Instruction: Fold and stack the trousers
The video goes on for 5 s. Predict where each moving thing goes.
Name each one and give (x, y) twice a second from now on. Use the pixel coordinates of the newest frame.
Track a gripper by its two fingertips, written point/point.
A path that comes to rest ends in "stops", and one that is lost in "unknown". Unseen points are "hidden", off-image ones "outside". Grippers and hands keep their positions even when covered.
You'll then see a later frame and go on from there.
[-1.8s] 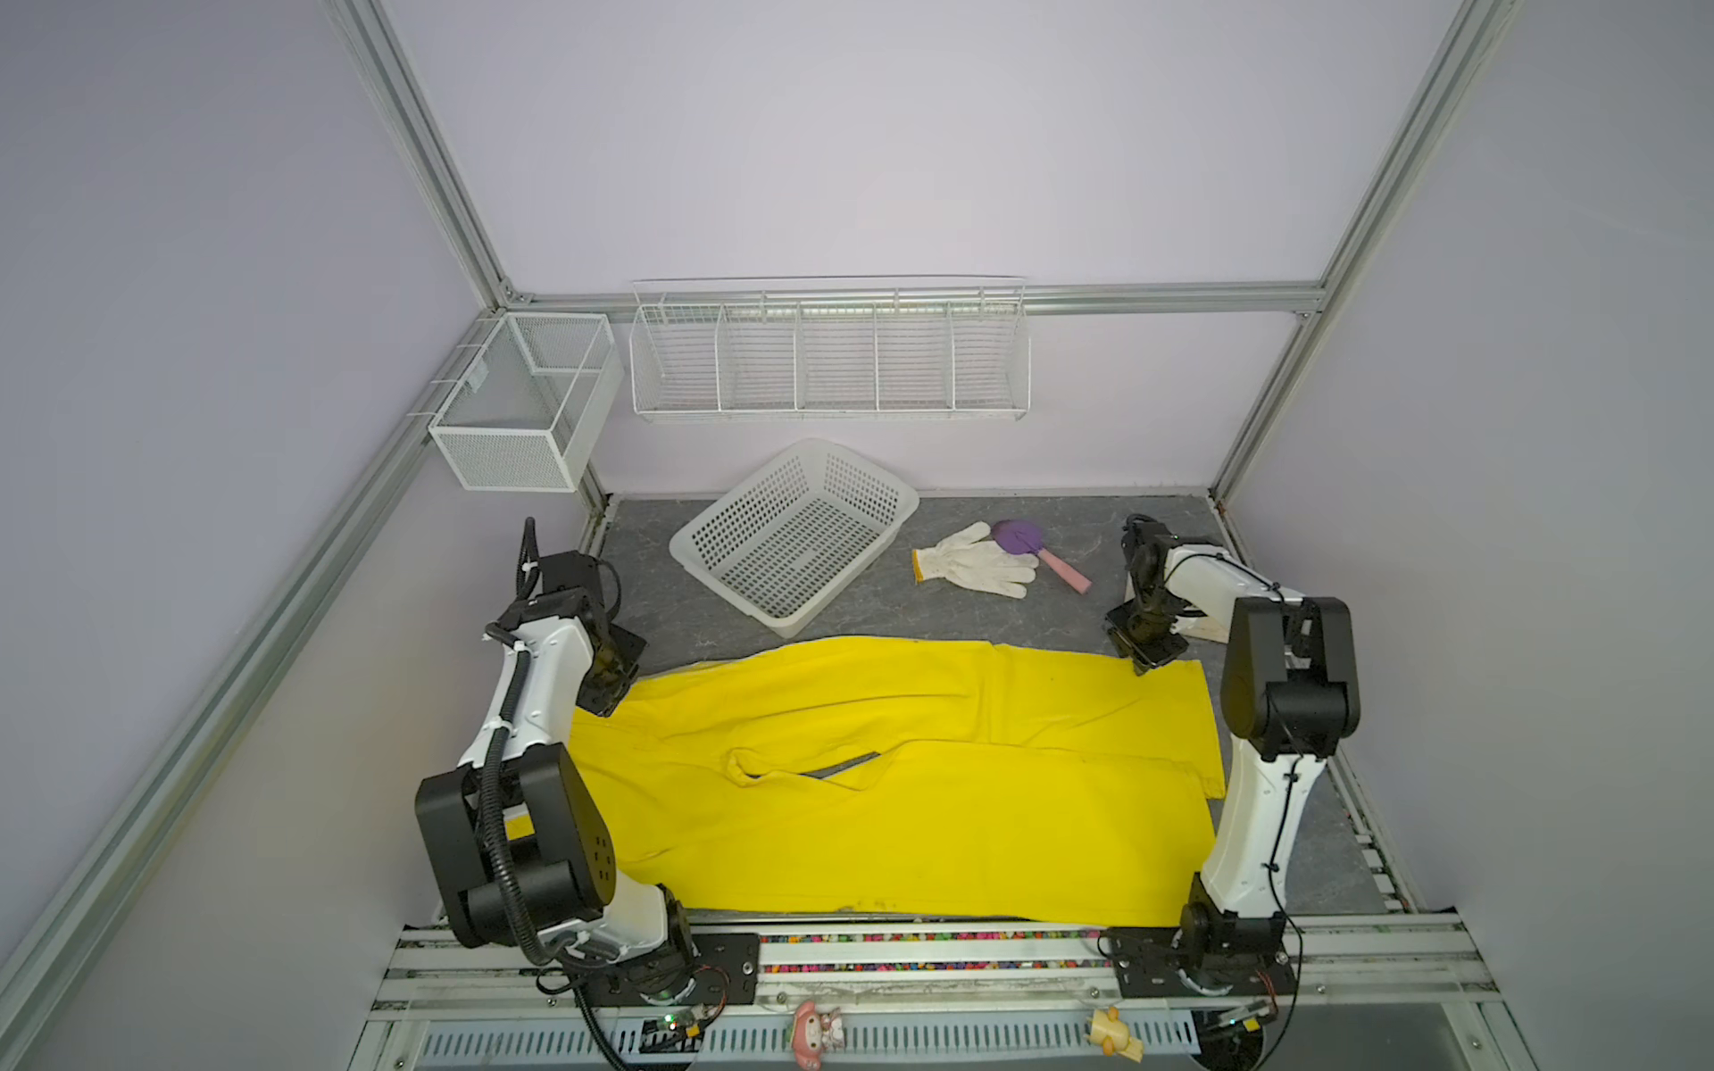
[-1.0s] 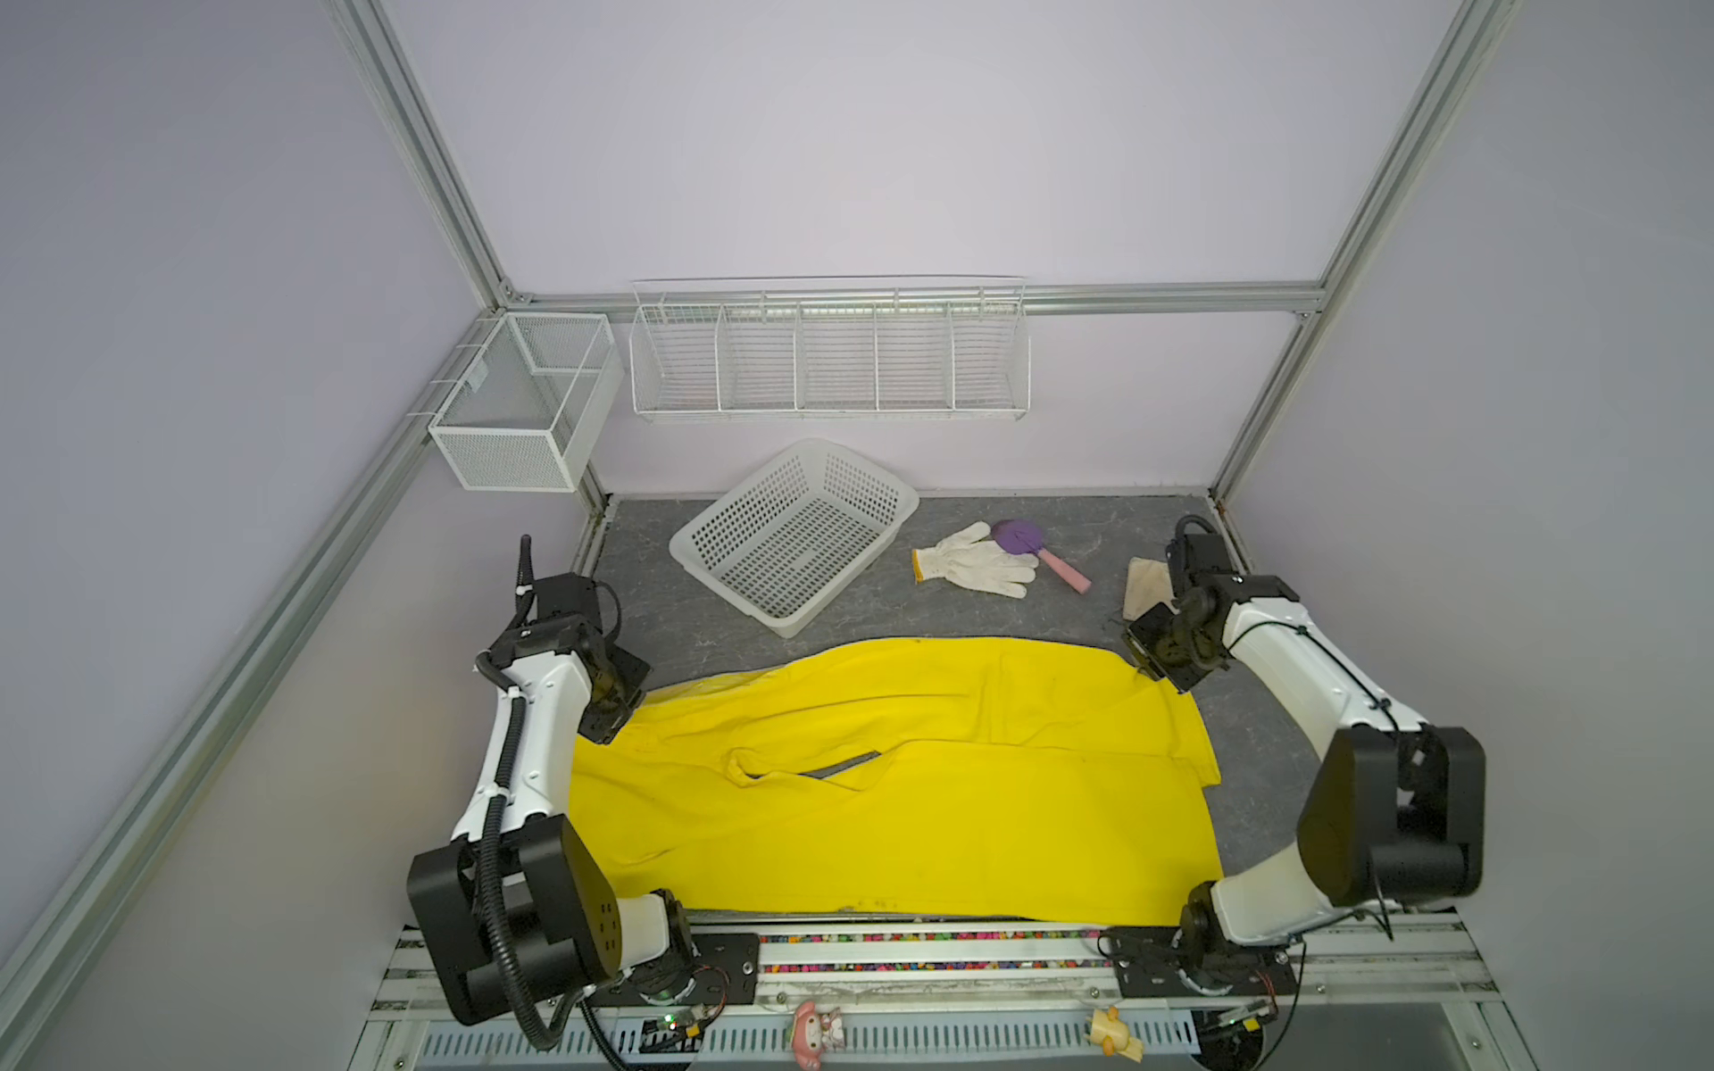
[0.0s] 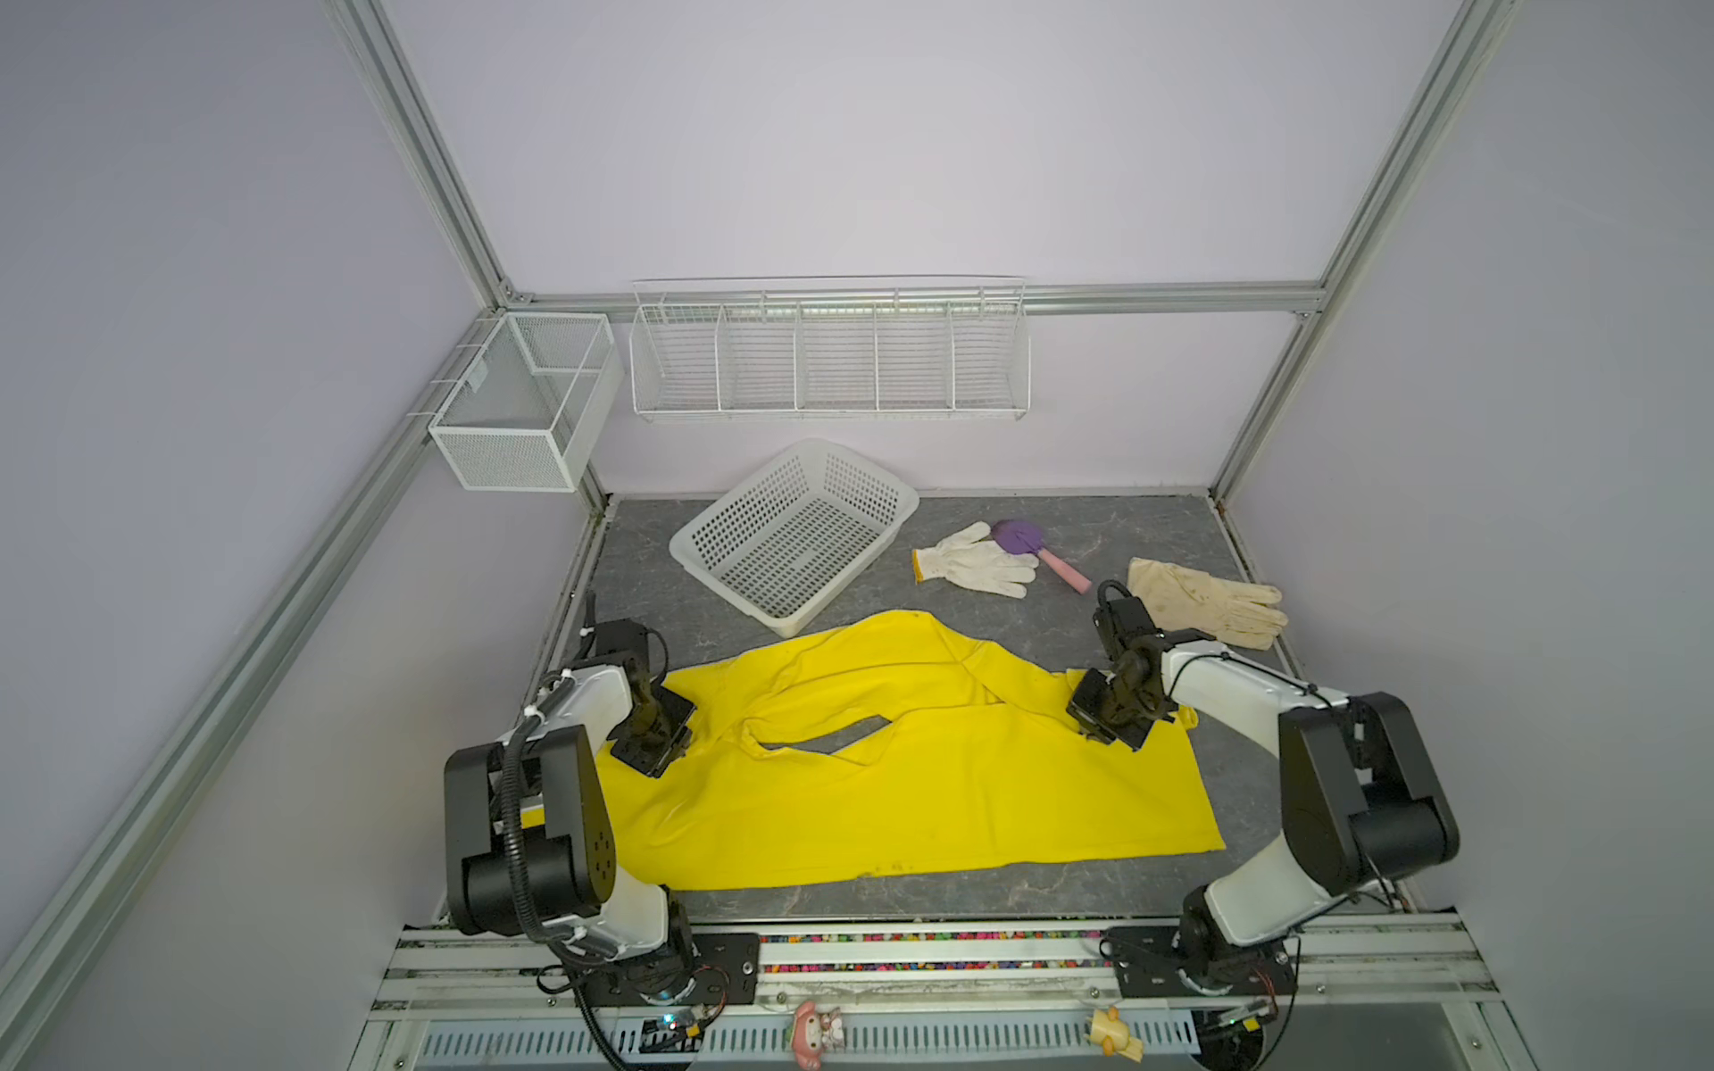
yellow trousers: (884, 763) (888, 752) (887, 743) (869, 722) (878, 754) (885, 772) stops
robot's left gripper: (683, 750)/(684, 750) (674, 714)/(675, 714) (594, 652)/(595, 652) (560, 621)/(560, 620) (568, 660)/(568, 660) (582, 779)/(583, 777) (591, 816)/(592, 815) (583, 819)/(583, 818) (558, 815)/(573, 784) (610, 805)/(629, 762) (629, 793)/(659, 744)
robot's right gripper: (1085, 732)/(1087, 733) (1131, 708)/(1133, 710) (1168, 615)/(1170, 616) (1188, 577)/(1190, 579) (1207, 638)/(1210, 640) (1209, 762)/(1212, 764) (1204, 788)/(1206, 790) (1211, 794)/(1222, 804) (1212, 781)/(1250, 814) (1150, 736)/(1194, 769) (1145, 728)/(1210, 757)

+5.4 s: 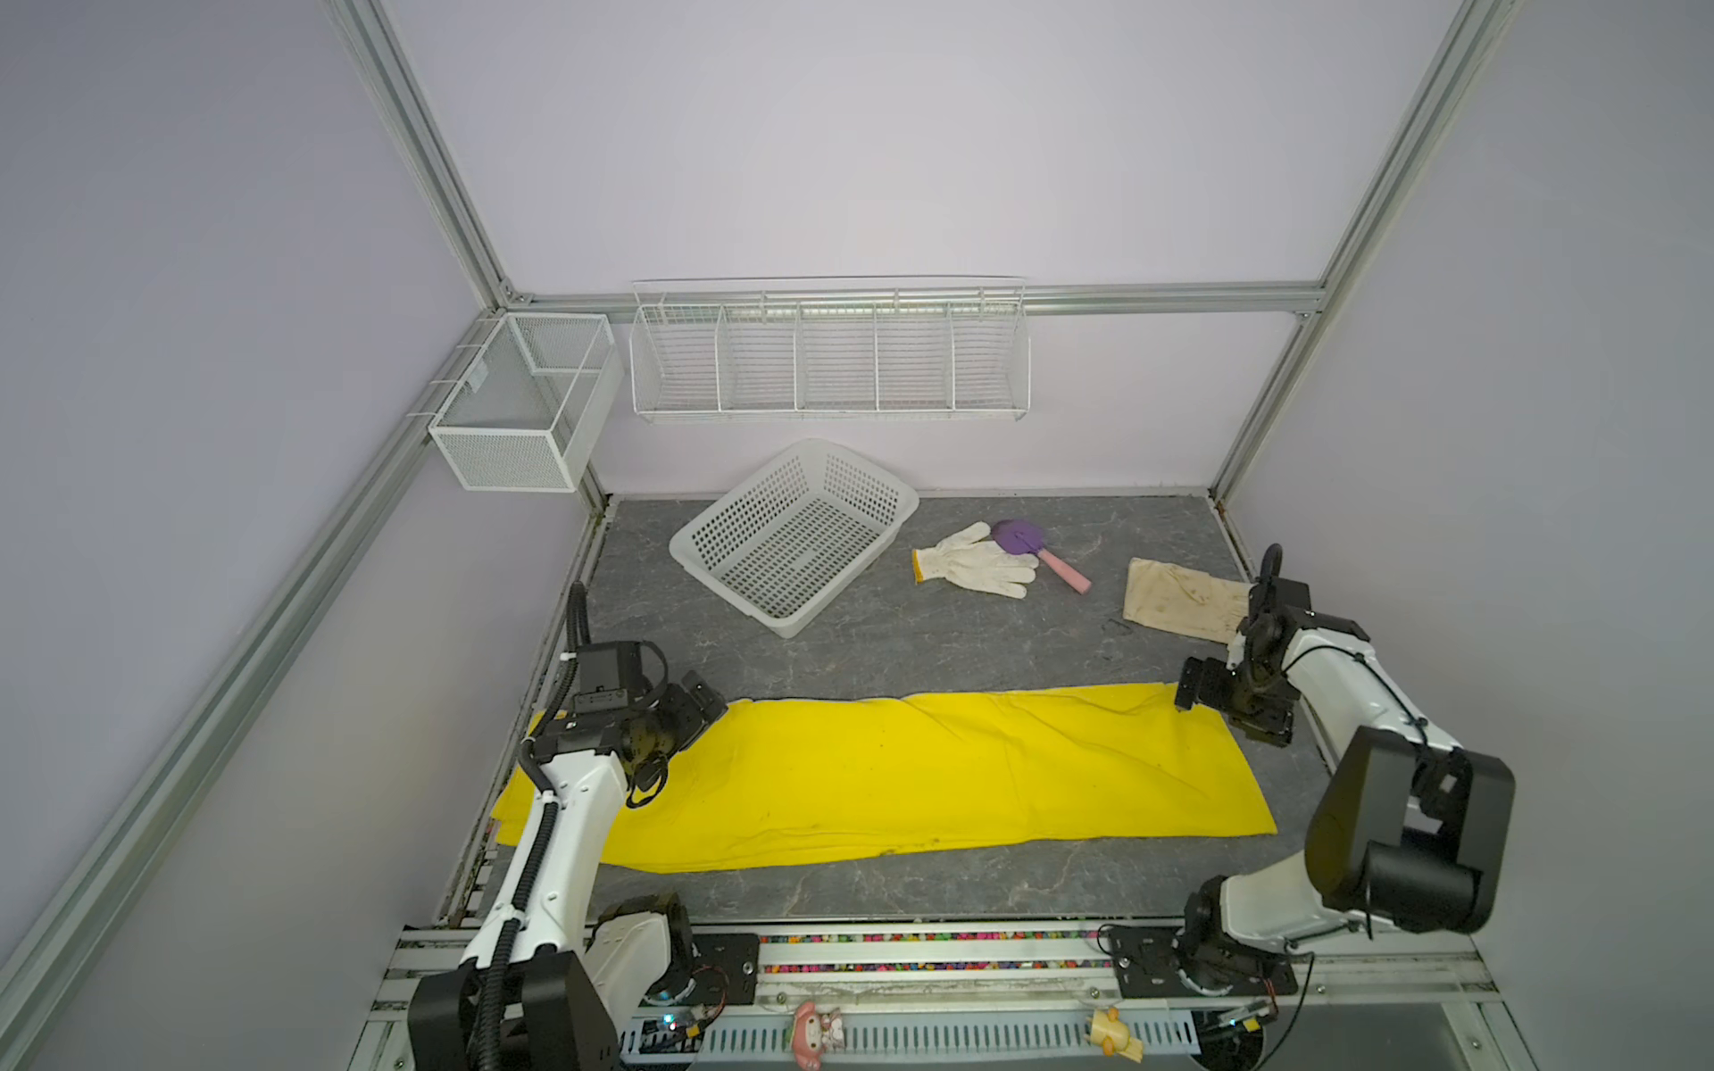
yellow trousers: (886, 776) (886, 776) (905, 769) (916, 763) (880, 763) (861, 768) (846, 771) (846, 771) (825, 773) (784, 779) (769, 781)
robot's left gripper: (671, 750)/(720, 700) (686, 751)/(734, 703) (691, 754)/(738, 706) (696, 755)/(742, 707) (697, 754)/(743, 706) (697, 760)/(742, 711) (698, 763)/(742, 714) (701, 768)/(745, 718) (707, 770)/(748, 719) (706, 771)/(748, 720) (668, 787)/(715, 731)
robot's right gripper: (1180, 708)/(1246, 734) (1154, 729)/(1215, 749) (1181, 734)/(1189, 737) (1232, 688)/(1238, 692) (1064, 687)/(1070, 690) (947, 704)/(953, 707) (889, 701)/(920, 720) (906, 670)/(948, 692) (917, 725)/(941, 734) (825, 742)/(849, 749) (772, 747)/(801, 756)

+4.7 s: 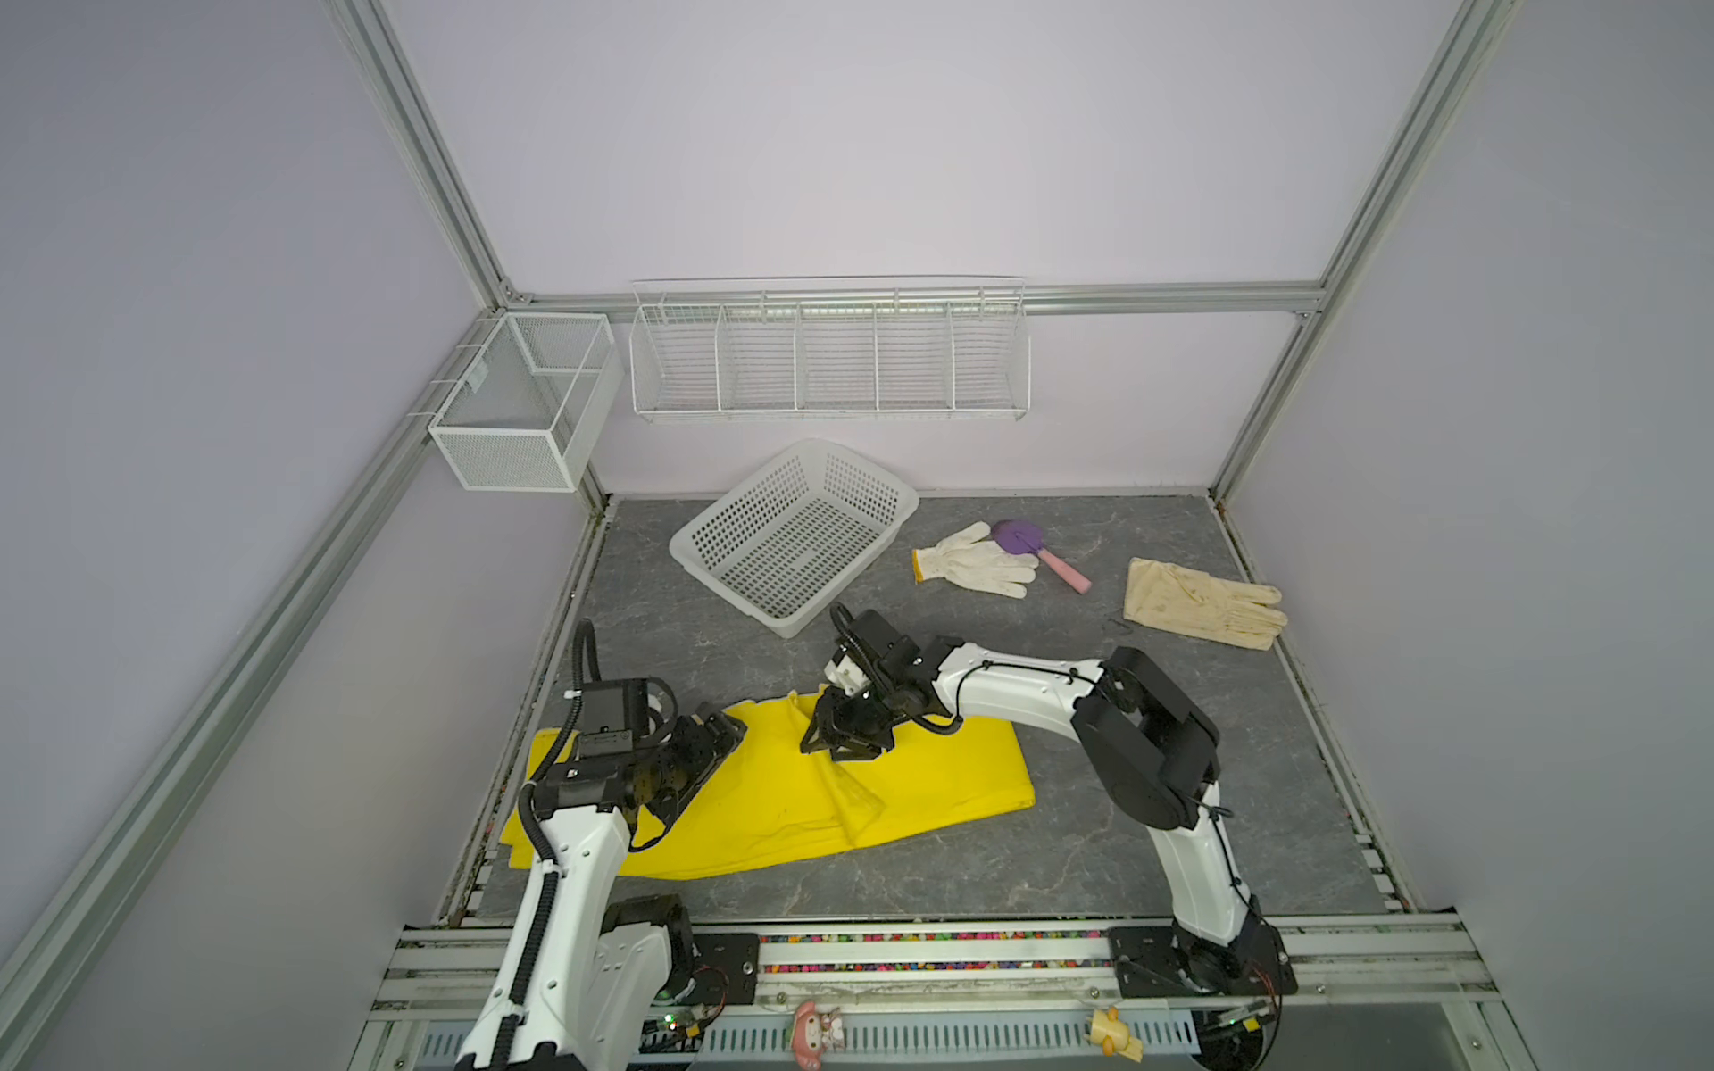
yellow trousers: (769, 782) (769, 780) (770, 778) (771, 776) (770, 776) (768, 776) (766, 776) (766, 776) (766, 776) (800, 768) (918, 751)
robot's left gripper: (699, 781)/(741, 729) (673, 781)/(716, 728) (769, 760)/(801, 735) (821, 771)/(841, 760) (835, 725)/(836, 725) (785, 786)/(786, 786) (784, 760)/(785, 759) (782, 776)/(789, 773) (776, 782)/(796, 774) (778, 757)/(813, 744) (754, 732)/(792, 715)
robot's right gripper: (800, 750)/(825, 758) (812, 723)/(839, 733) (929, 713)/(966, 717) (1006, 726)/(1049, 733) (1021, 729)/(1064, 738) (1009, 730)/(1051, 740) (977, 722)/(1016, 731) (964, 734)/(998, 740) (962, 748)/(974, 748) (996, 726)/(1001, 725) (1116, 696)/(1122, 695)

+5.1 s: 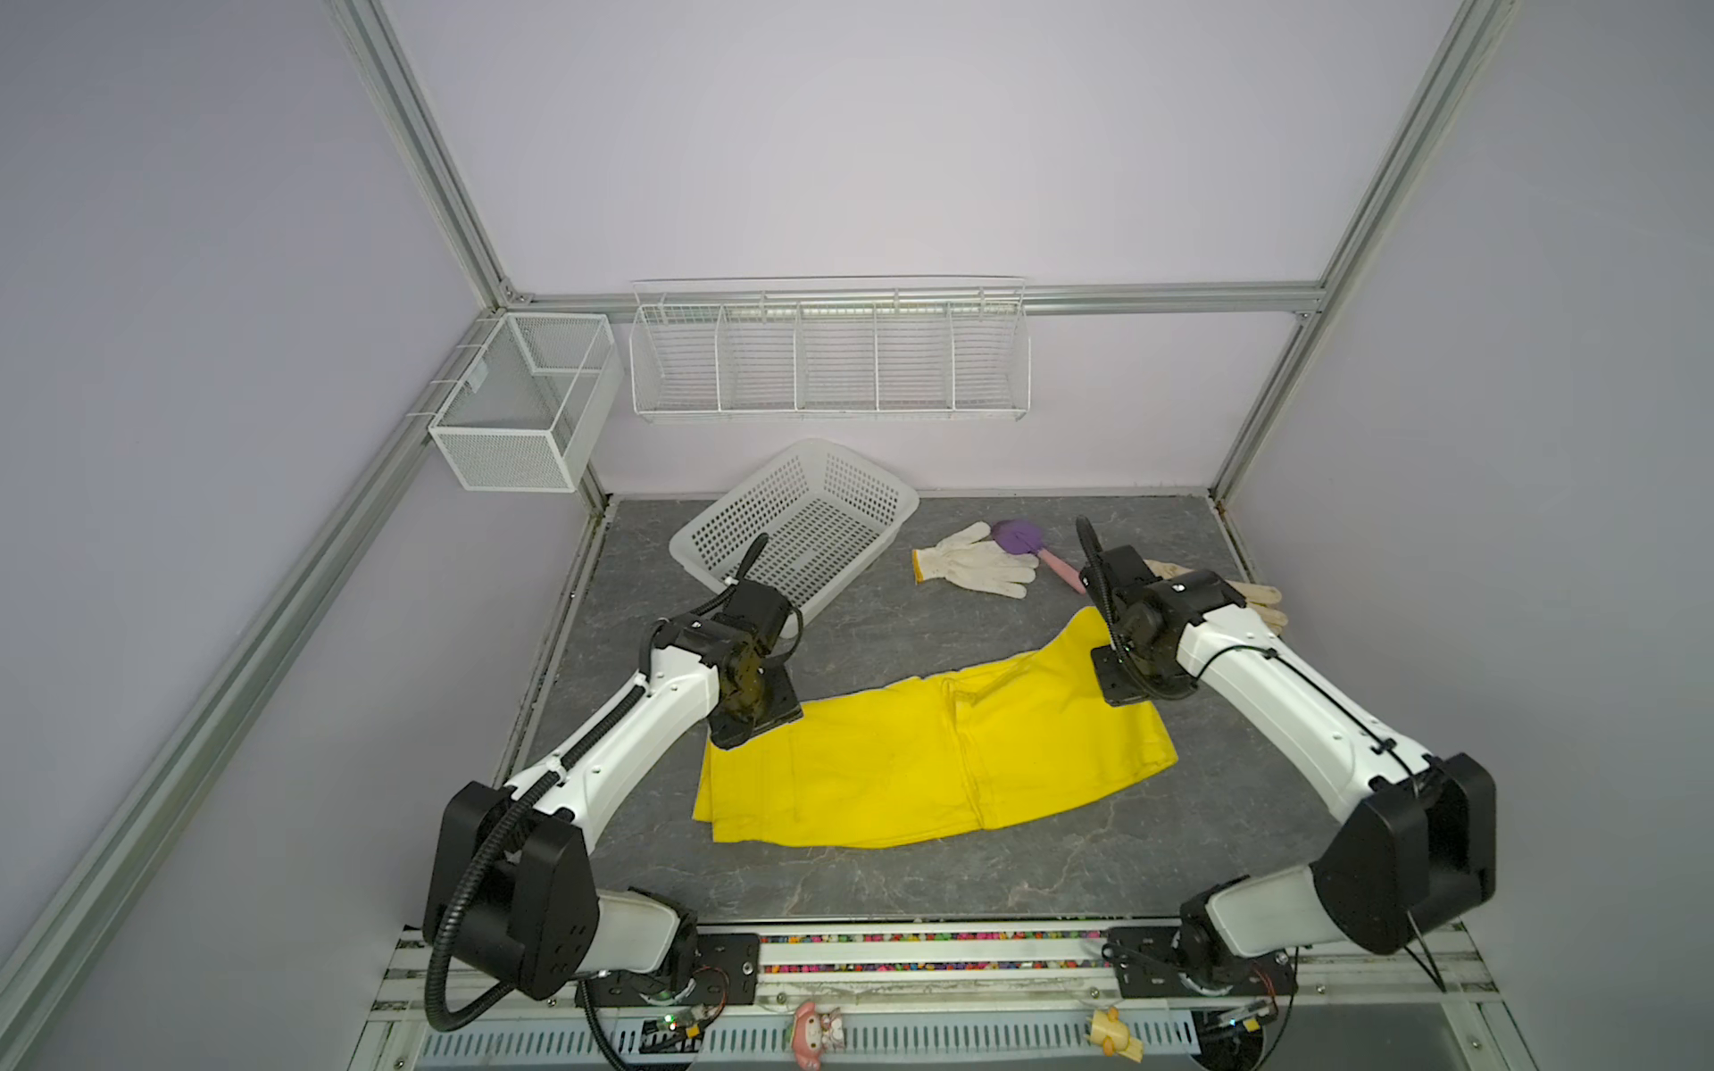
yellow trousers: (945, 747) (926, 749) (887, 758) (861, 769) (830, 771) (824, 768) (818, 765) stops
robot's left gripper: (751, 732)/(789, 715) (733, 767)/(769, 749) (735, 782)/(760, 768) (737, 785)/(758, 771) (703, 767)/(727, 752) (691, 796)/(706, 784) (707, 790)/(713, 786) (682, 763)/(694, 753) (682, 761)/(711, 737) (707, 808)/(726, 789) (702, 806)/(722, 787)
robot's right gripper: (1134, 687)/(1140, 686) (1044, 689)/(1050, 687) (891, 725)/(897, 723) (808, 738)/(814, 737) (758, 743)/(764, 744) (763, 729)/(769, 729) (732, 720)/(738, 722) (714, 725)/(730, 729) (777, 684)/(802, 692) (853, 687)/(875, 686) (875, 687)/(903, 673)

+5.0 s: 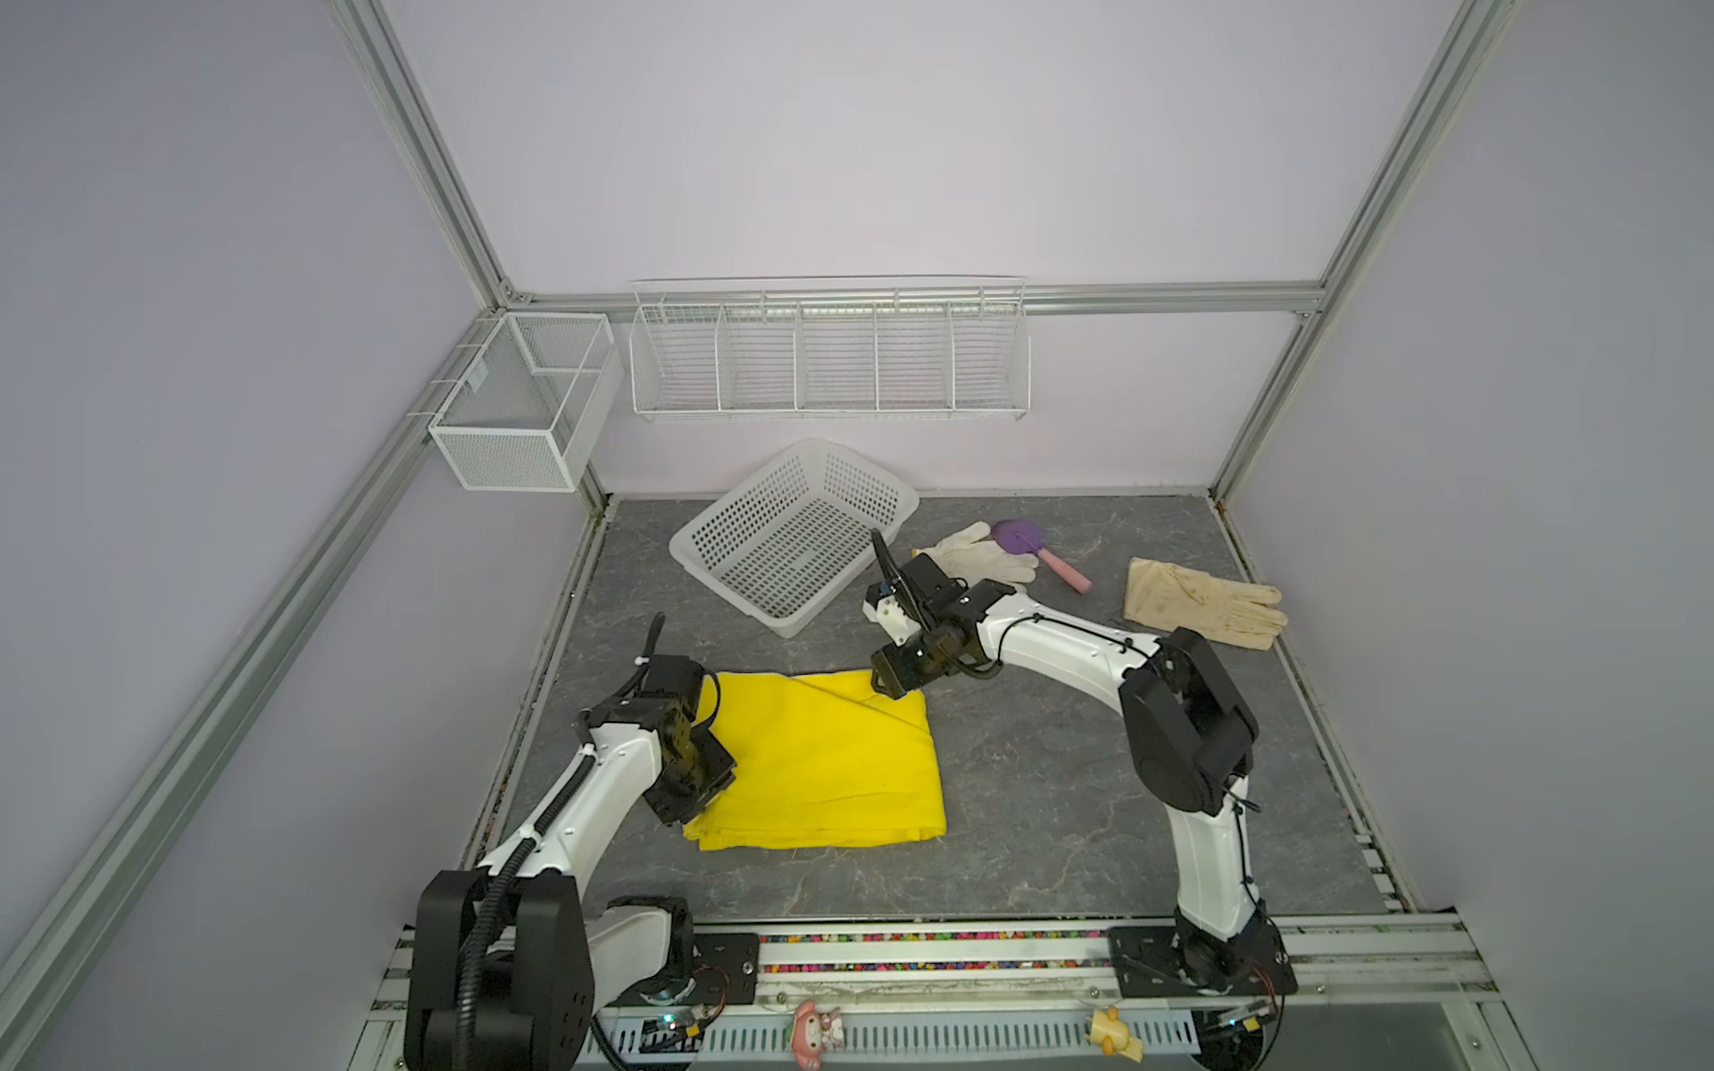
yellow trousers: (811, 760) (811, 760) (811, 756) (811, 753) (811, 752) (811, 752) (804, 755) (793, 762) (767, 763) (696, 768) (694, 768)
robot's left gripper: (702, 806)/(722, 787) (709, 792)/(732, 770) (708, 806)/(722, 792) (708, 804)/(723, 790) (696, 776)/(726, 750) (722, 796)/(759, 763) (710, 752)/(754, 715) (791, 777)/(831, 732) (758, 780)/(801, 741) (675, 761)/(732, 739) (658, 751)/(693, 689)
robot's right gripper: (875, 687)/(903, 673) (891, 710)/(904, 697) (911, 684)/(913, 682) (917, 658)/(925, 654) (923, 662)/(942, 654) (899, 727)/(922, 718) (895, 738)/(919, 732) (881, 756)/(911, 751) (925, 707)/(958, 703) (937, 714)/(971, 706) (942, 708)/(983, 693)

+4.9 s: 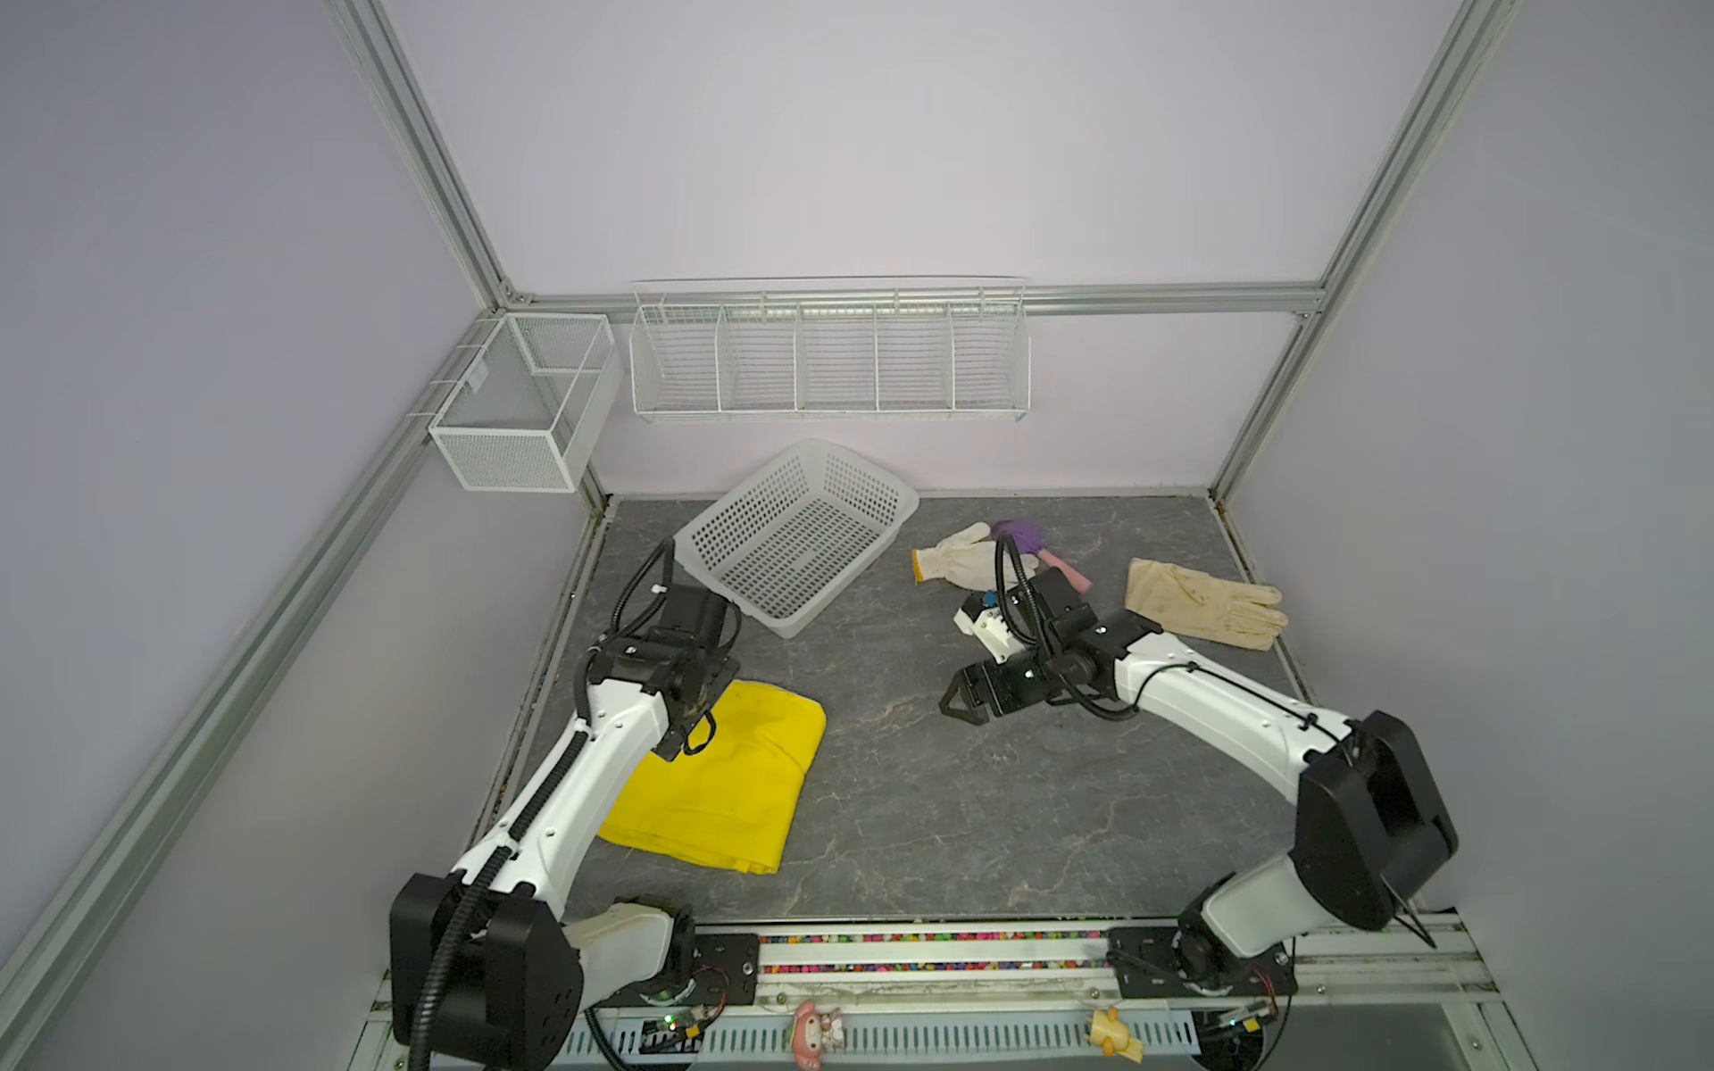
yellow trousers: (694, 768) (694, 768) (686, 758) (681, 752) (667, 747) (667, 748) (664, 754) (651, 763) (637, 750) (608, 736) (617, 732)
robot's left gripper: (666, 732)/(709, 675) (658, 777)/(685, 716) (651, 737)/(695, 698) (624, 720)/(680, 694) (613, 674)/(663, 636) (661, 695)/(698, 658) (666, 697)/(679, 689) (663, 694)/(671, 693) (677, 673)/(682, 676) (669, 681)/(674, 688) (671, 636)/(701, 663)
robot's right gripper: (942, 709)/(982, 695) (950, 706)/(989, 692) (960, 694)/(1000, 683) (963, 695)/(1003, 683) (965, 696)/(1005, 684) (961, 687)/(1001, 676) (964, 684)/(1004, 674) (964, 683)/(1003, 674) (962, 682)/(1001, 676) (957, 683)/(996, 677) (954, 670)/(995, 663)

